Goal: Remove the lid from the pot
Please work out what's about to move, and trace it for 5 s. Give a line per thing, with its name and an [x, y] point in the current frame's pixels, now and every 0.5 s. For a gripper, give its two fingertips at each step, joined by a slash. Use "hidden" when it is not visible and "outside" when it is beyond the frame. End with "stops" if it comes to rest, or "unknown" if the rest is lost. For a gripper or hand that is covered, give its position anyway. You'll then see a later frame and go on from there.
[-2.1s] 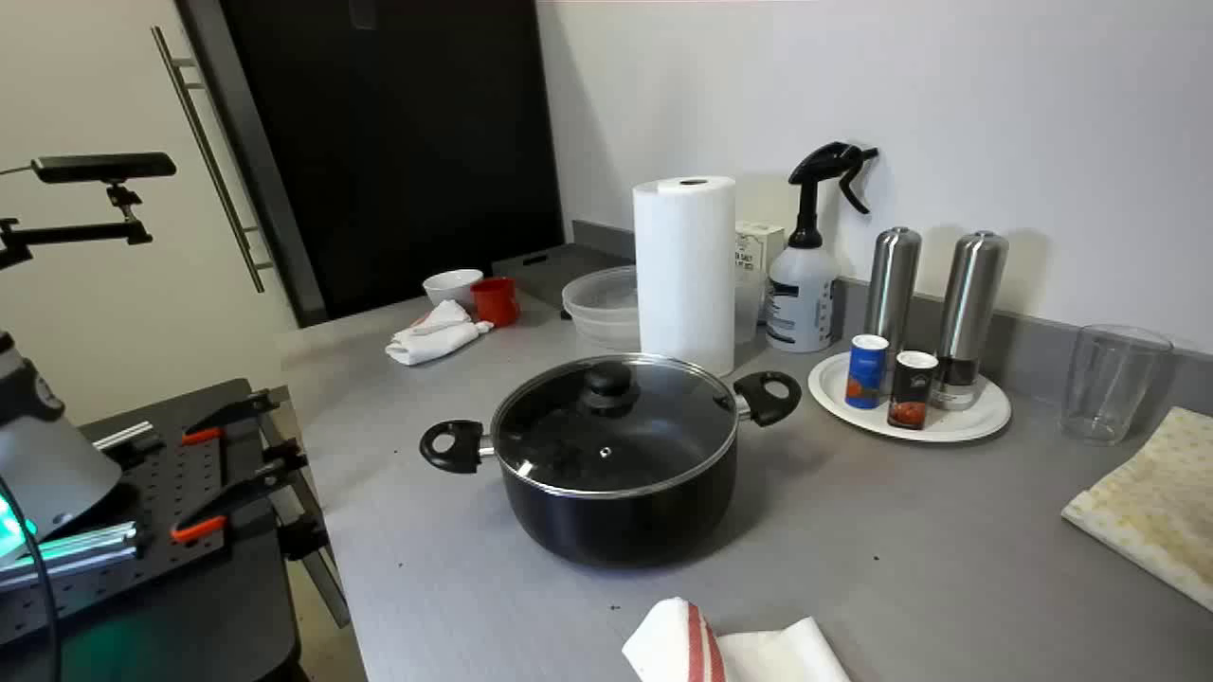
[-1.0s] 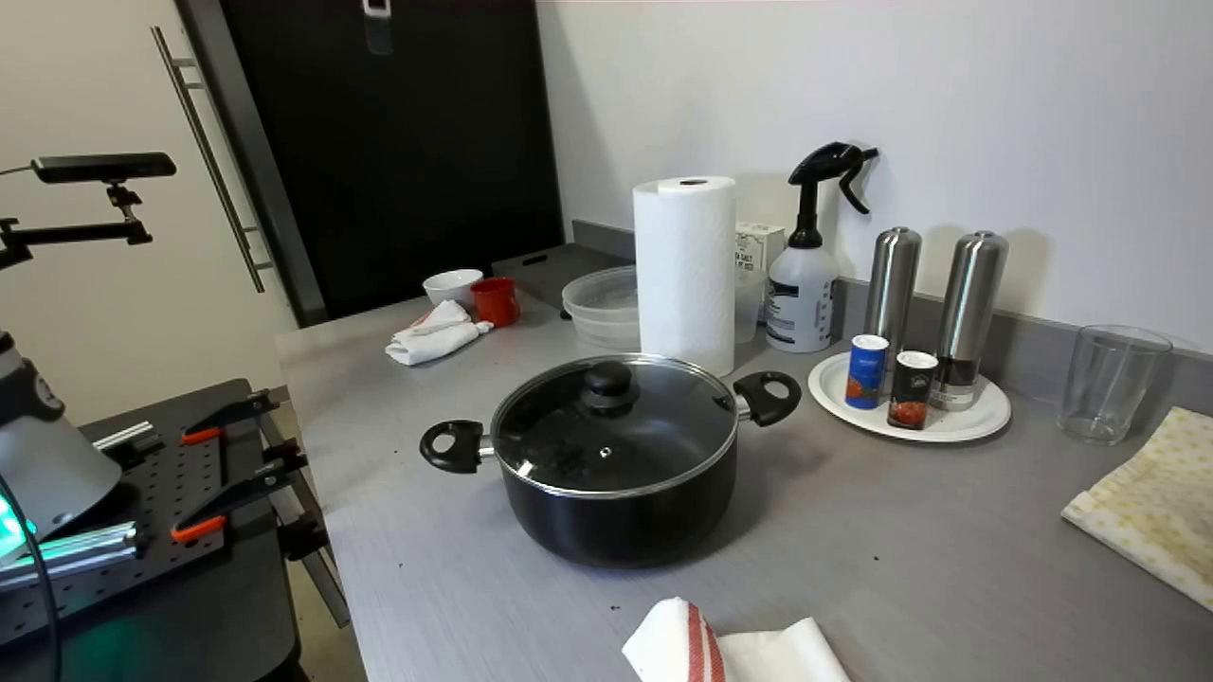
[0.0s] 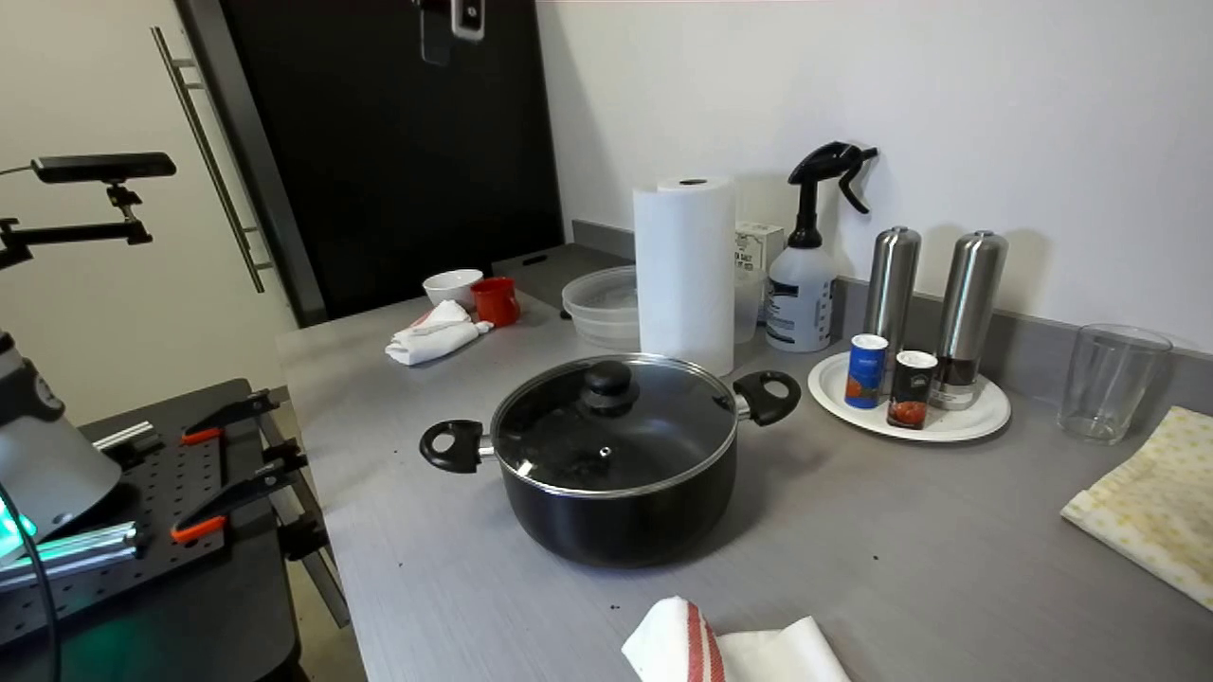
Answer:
gripper: [467, 37]/[439, 63] [545, 96]/[491, 100] [607, 184]/[540, 168] [648, 260]/[579, 238] [648, 310]/[581, 281] [632, 354]/[568, 320] [622, 391]/[561, 353] [620, 402]/[559, 363] [622, 407]/[561, 369] [630, 411]/[568, 374] [617, 410]/[582, 389]

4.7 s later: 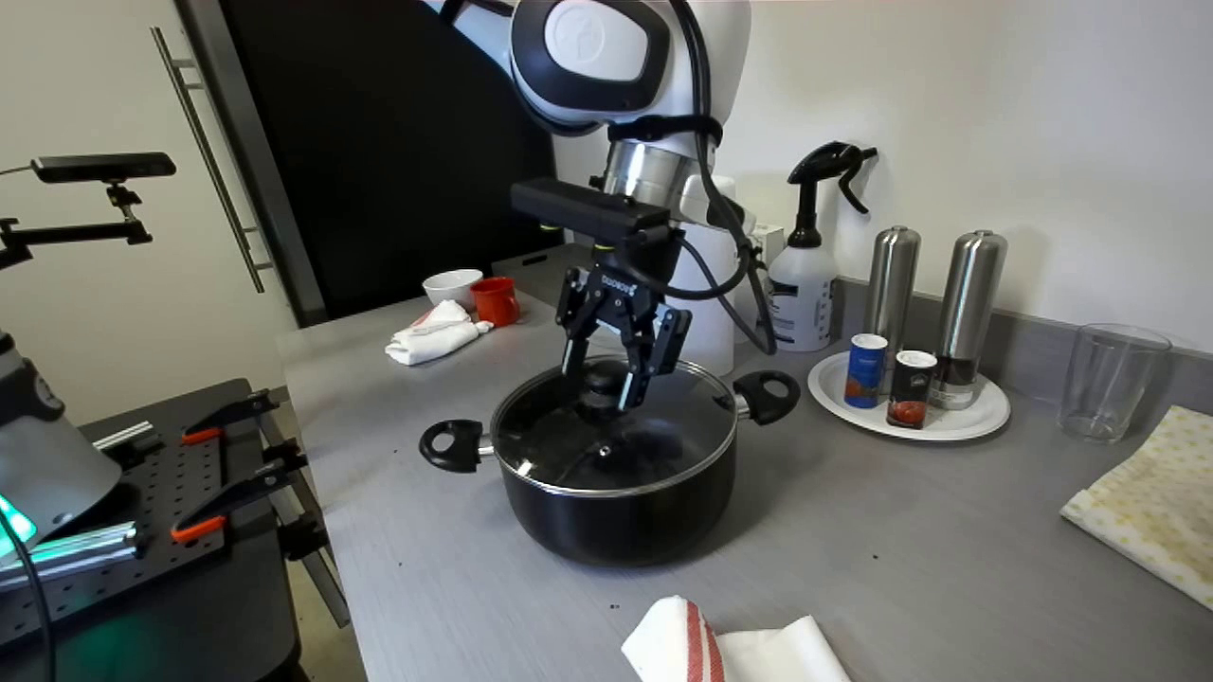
glass lid with black knob: [614, 422] [623, 421] [627, 418] [629, 417] [629, 417] [629, 417] [634, 416] [640, 414] [650, 391] [647, 356] [615, 346]
black two-handled pot: [616, 458] [625, 457] [629, 454] [631, 453] stops
gripper: [628, 412]/[573, 380] [613, 407]/[586, 391] [608, 409]/[591, 399] [630, 408]/[579, 379] [648, 398]/[584, 365] [644, 403]/[600, 380] [645, 394]/[611, 376] [646, 393]/[611, 376] [660, 365]/[624, 350] [655, 331]/[619, 319] [624, 323]/[588, 315]

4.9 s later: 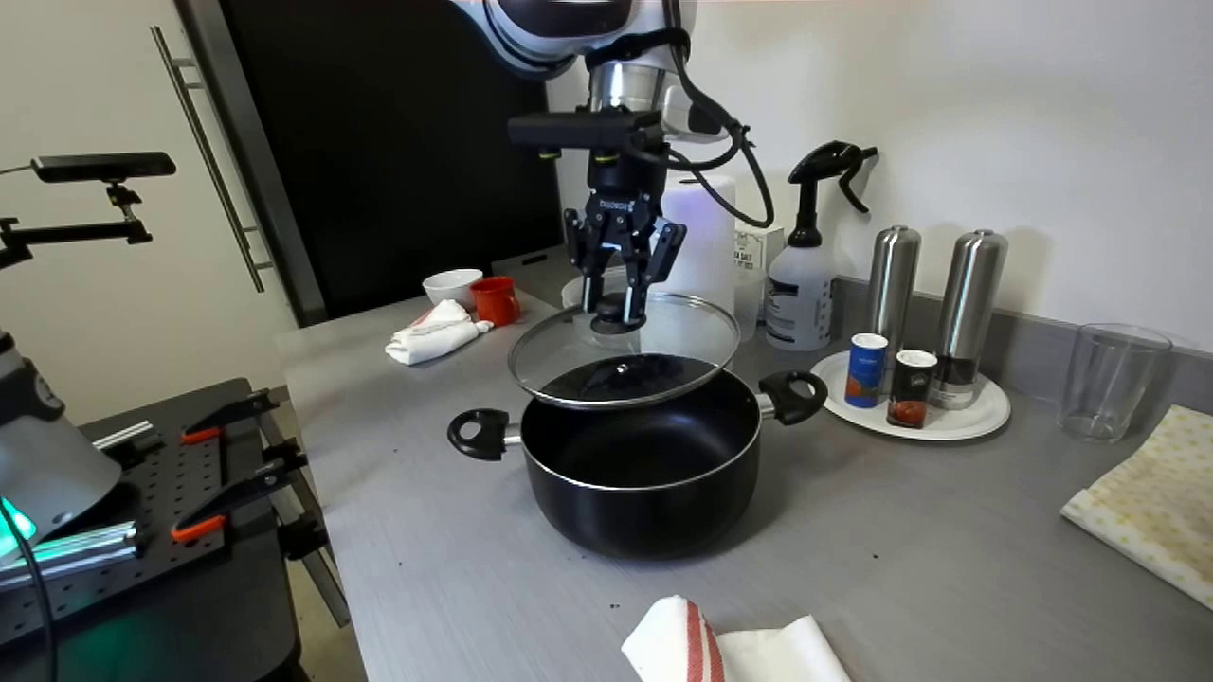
glass lid with black knob: [624, 349] [593, 341] [560, 339] [531, 346] [504, 360] [481, 372] [467, 379] [476, 381] [488, 384] [489, 395] [482, 414]
gripper: [632, 325]/[597, 316] [602, 316]/[568, 313] [569, 315]/[537, 316] [541, 322]/[509, 326] [515, 334]/[484, 341] [494, 342]/[463, 351] [480, 353]/[447, 359] [493, 357]/[458, 358] [508, 359]/[473, 358] [508, 372]/[473, 371] [500, 401]/[465, 399]

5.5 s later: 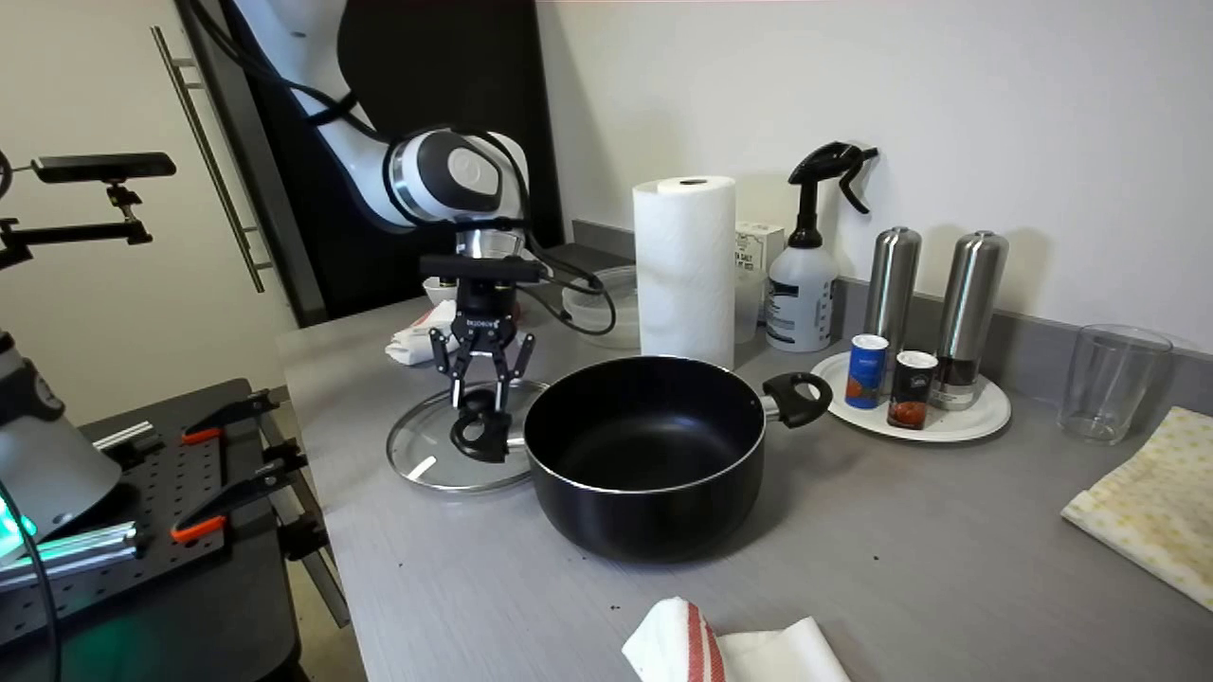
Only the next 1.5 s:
gripper: [500, 410]/[465, 409] [504, 413]/[452, 412] [510, 410]/[443, 408] [516, 374]/[449, 377]

